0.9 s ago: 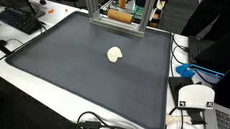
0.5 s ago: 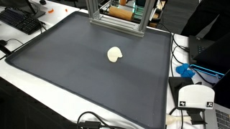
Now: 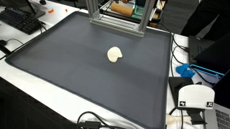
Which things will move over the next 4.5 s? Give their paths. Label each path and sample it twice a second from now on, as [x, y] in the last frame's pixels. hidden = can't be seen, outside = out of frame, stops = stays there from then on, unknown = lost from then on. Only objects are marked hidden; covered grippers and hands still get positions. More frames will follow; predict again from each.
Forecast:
wooden rolling pin: [122, 9] [126, 7] [130, 6] [132, 6] [133, 7] [132, 9] stops

